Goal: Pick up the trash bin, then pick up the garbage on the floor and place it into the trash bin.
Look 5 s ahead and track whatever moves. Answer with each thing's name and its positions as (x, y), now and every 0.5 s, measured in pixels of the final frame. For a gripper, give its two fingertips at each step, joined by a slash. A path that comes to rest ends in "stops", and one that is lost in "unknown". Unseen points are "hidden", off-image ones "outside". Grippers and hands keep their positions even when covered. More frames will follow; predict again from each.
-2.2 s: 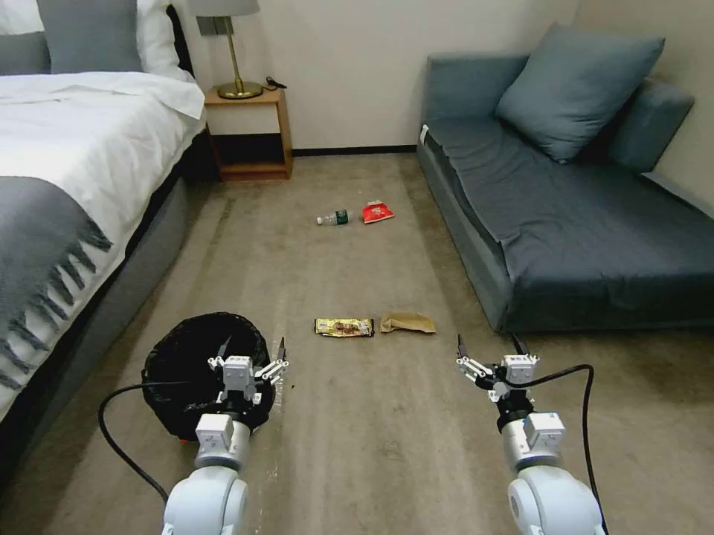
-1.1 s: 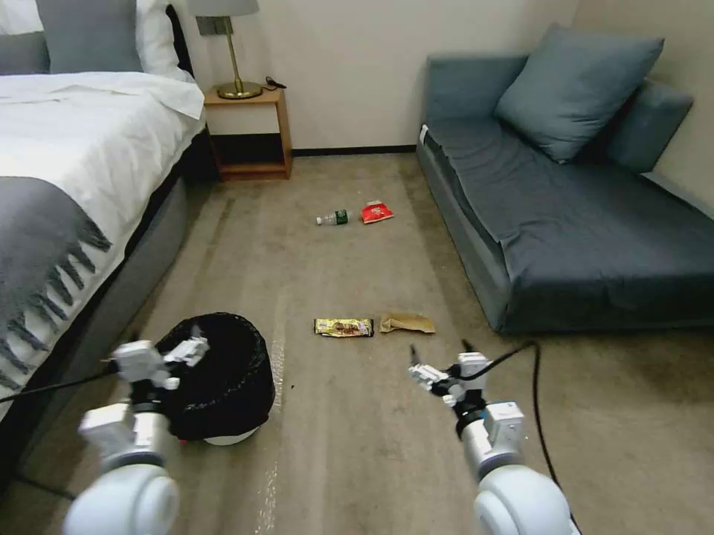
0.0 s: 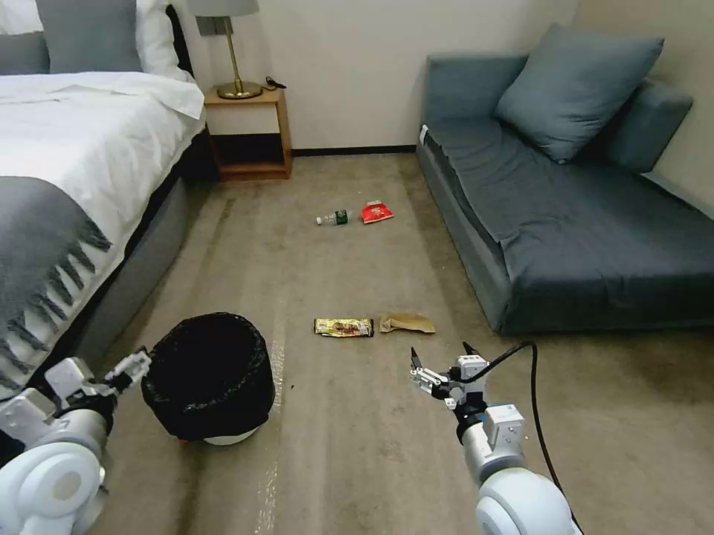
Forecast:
trash bin with black liner: (209, 378) (209, 378) (208, 378) (198, 377) (175, 374) (155, 375) (142, 378) (147, 379) (145, 380) (143, 380) (141, 376)
yellow snack wrapper: (344, 328) (344, 328) (345, 328) (346, 329) (344, 328) (344, 328) (343, 329) (342, 343) (340, 377) (339, 412) (338, 443)
crumpled brown paper bag: (407, 323) (407, 323) (409, 324) (410, 324) (408, 323) (407, 323) (407, 325) (408, 339) (413, 373) (418, 407) (422, 437)
clear plastic bottle with green label: (335, 218) (335, 218) (336, 219) (337, 219) (335, 219) (335, 218) (334, 219) (333, 226) (332, 242) (330, 257) (329, 269)
red snack packet: (377, 213) (377, 213) (378, 213) (380, 214) (378, 213) (377, 213) (377, 214) (376, 220) (377, 235) (377, 249) (378, 261)
robot's left gripper: (101, 389)/(148, 354) (146, 401)/(180, 363) (157, 407)/(185, 373) (162, 412)/(173, 399) (131, 390)/(133, 388) (70, 388)/(72, 387) (69, 386)/(72, 385) (77, 382)/(79, 381) (75, 388)/(77, 387) stops
robot's right gripper: (465, 345)/(414, 349) (477, 341)/(425, 345) (481, 340)/(429, 342) (478, 339)/(427, 341) (471, 341)/(420, 343) (462, 342)/(413, 342) (453, 345)/(404, 348) (456, 347)/(407, 349) (453, 349)/(405, 351) (452, 353)/(404, 355) (441, 356)/(394, 360)

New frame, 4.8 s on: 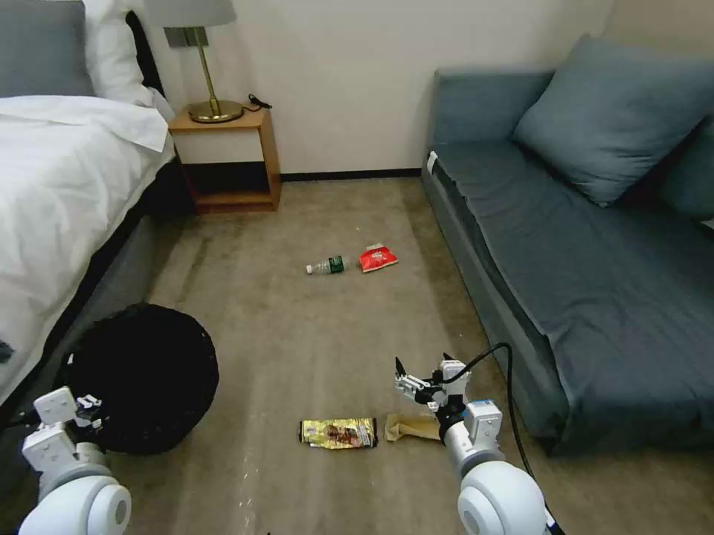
trash bin with black liner: (141, 378) (141, 373) (142, 372) (142, 381) (146, 386) (147, 387) (150, 387) (163, 386) (183, 386) (203, 386) (212, 385)
yellow snack wrapper: (338, 434) (337, 458) (338, 457) (338, 457) (337, 455) (340, 449) (338, 428) (310, 410) (256, 393) (202, 376) (216, 385)
crumpled brown paper bag: (421, 428) (424, 451) (424, 450) (424, 450) hidden hidden (424, 450) stops
robot's left gripper: (73, 388)/(75, 387) (73, 383)/(76, 382) (75, 380)/(78, 379) (76, 389)/(78, 388) (81, 392)/(84, 391) (83, 393)/(85, 392) (86, 393)/(88, 392) (105, 391)/(107, 390) (124, 391)/(126, 390) (147, 386)/(149, 385) (156, 382)/(158, 381)
robot's right gripper: (444, 356)/(397, 359) (422, 355)/(378, 365) (377, 401)/(351, 436) (363, 421)/(345, 460) (364, 428)/(348, 465) (363, 436)/(353, 455) (354, 428)/(354, 429) (327, 396)/(327, 396) (276, 350)/(276, 350) (221, 387)/(221, 388) (239, 384)/(225, 393)

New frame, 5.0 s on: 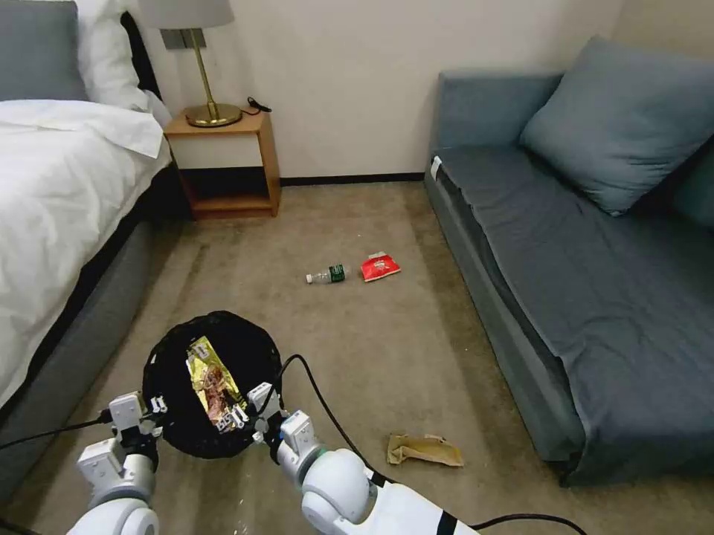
trash bin with black liner: (212, 385) (206, 385) (206, 386) (206, 388) (204, 388) (205, 389) (206, 390) (210, 391) (222, 392) (236, 395) (239, 393)
yellow snack wrapper: (216, 385) (213, 386) (213, 388) (213, 390) (211, 390) (212, 391) (213, 393) (216, 393) (228, 394) (241, 397) (246, 399)
crumpled brown paper bag: (424, 450) (424, 450) (424, 450) (424, 450) (425, 448) (425, 435) (415, 424) (378, 394) (284, 366) (224, 386) (227, 380)
robot's left gripper: (156, 382)/(158, 381) (151, 383)/(153, 383) (146, 385)/(148, 384) (151, 388)/(153, 387) (148, 388)/(150, 388) (149, 389)/(151, 389) (150, 392)/(151, 391) (155, 391)/(157, 391) (169, 391)/(171, 390) (183, 395)/(185, 394) (187, 393)/(189, 392)
robot's right gripper: (239, 384)/(225, 393) (285, 367)/(249, 392) (366, 382)/(337, 417) (412, 407)/(389, 443) (442, 420)/(421, 453) (449, 425)/(435, 445) (439, 431)/(437, 433) (394, 377)/(394, 377) (297, 366)/(297, 366) (254, 394)/(253, 394) (260, 381)/(252, 385)

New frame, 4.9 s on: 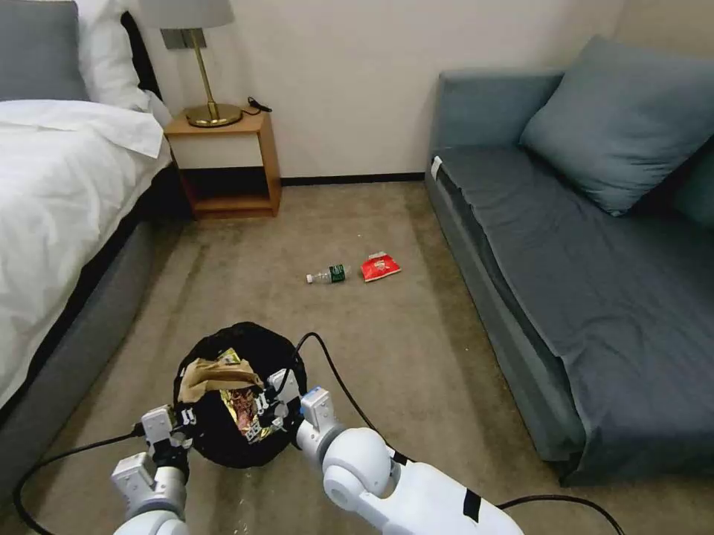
trash bin with black liner: (240, 395) (236, 389) (210, 380) (191, 381) (187, 388) (188, 386) (189, 385) (189, 384) (188, 386) (183, 386) (175, 389)
yellow snack wrapper: (244, 398) (251, 402) (229, 396) (211, 396) (206, 404) (206, 402) (207, 400) (207, 399) (207, 401) (202, 401) (195, 405)
crumpled brown paper bag: (221, 378) (250, 387) (225, 379) (207, 381) (202, 388) (202, 386) (203, 384) (203, 383) (203, 385) (198, 385) (191, 389)
clear plastic bottle with green label: (329, 275) (329, 275) (329, 275) (329, 276) (329, 277) (327, 299) (327, 327) (324, 358) (322, 392) (321, 407) (320, 412)
red snack packet: (379, 266) (379, 266) (379, 266) (379, 267) (379, 269) (381, 290) (383, 317) (387, 345) (391, 377) (392, 392) (393, 398)
robot's left gripper: (187, 394)/(189, 393) (185, 390)/(186, 389) (155, 385)/(157, 385) (132, 388)/(134, 388) (127, 396)/(129, 395) (129, 393)/(131, 392) (132, 390)/(134, 390) (131, 390)/(133, 389) (132, 391)/(134, 391) (128, 392)/(130, 391) (116, 394)/(118, 393)
robot's right gripper: (254, 382)/(251, 384) (280, 368)/(255, 386) (310, 350)/(266, 376) (371, 345)/(331, 361) (388, 343)/(350, 355) (384, 343)/(347, 355) (383, 344)/(345, 356) (379, 345)/(341, 358) (379, 349)/(341, 362) (354, 368)/(325, 398) (342, 357)/(325, 393)

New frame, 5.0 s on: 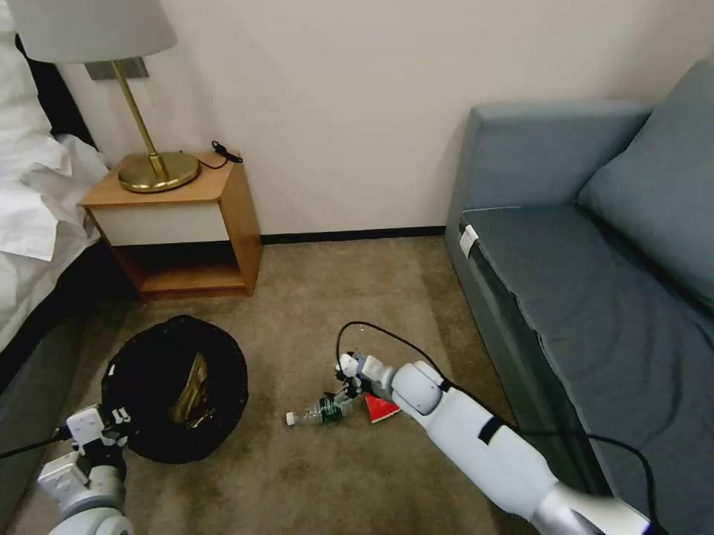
trash bin with black liner: (175, 389) (178, 392) (178, 396) (179, 399) (182, 400) (186, 399) (187, 395) (190, 396) (192, 397) (189, 394) (189, 392)
yellow snack wrapper: (195, 405) (198, 408) (200, 411) (202, 414) (204, 415) (207, 415) (206, 411) stops
crumpled brown paper bag: (191, 389) (193, 392) (195, 395) (196, 397) (198, 398) (200, 398) (203, 393) (206, 393) stops
clear plastic bottle with green label: (320, 412) (320, 412) (320, 410) (321, 405) (312, 386) (279, 343) (223, 370) (205, 388) (201, 406) stops
robot's left gripper: (116, 394)/(118, 393) (119, 397)/(121, 396) (120, 402)/(122, 401) (119, 405)/(121, 404) (120, 406)/(123, 406) (127, 406)/(129, 405) (129, 396)/(131, 396) stops
robot's right gripper: (342, 357)/(325, 393) (316, 380)/(306, 420) (318, 386)/(310, 419) (310, 397)/(307, 410) (314, 381)/(311, 386) (291, 327)/(286, 331) (200, 362)/(193, 367) (216, 379)/(207, 386) (242, 363)/(205, 392) (324, 342)/(296, 377) (387, 360)/(368, 394)

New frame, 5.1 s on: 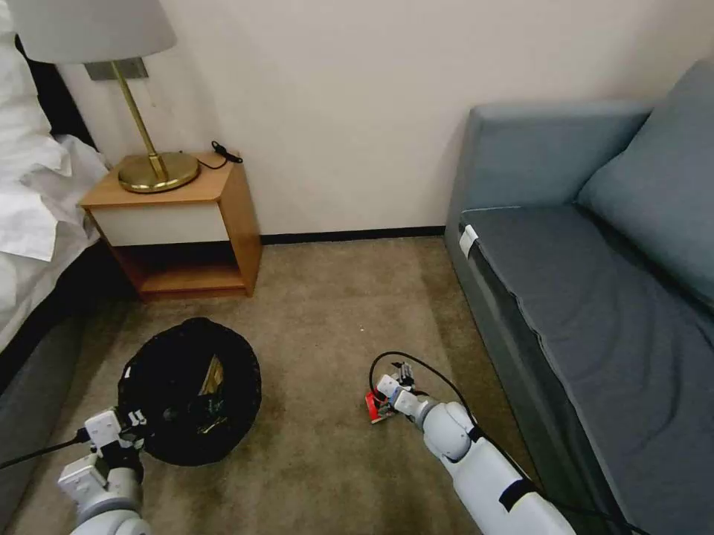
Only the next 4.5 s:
red snack packet: (393, 398) (391, 396) (389, 395) (383, 389) (359, 365) (287, 351) (190, 379) (196, 388) (199, 392) (203, 408)
robot's right gripper: (391, 363)/(373, 397) (395, 371)/(378, 403) (397, 373)/(385, 394) (391, 380)/(388, 385) (379, 366)/(379, 366) (296, 337)/(295, 338) (198, 370)/(198, 370) (205, 379)/(204, 381) (227, 361)/(202, 383) (247, 362)/(207, 402)

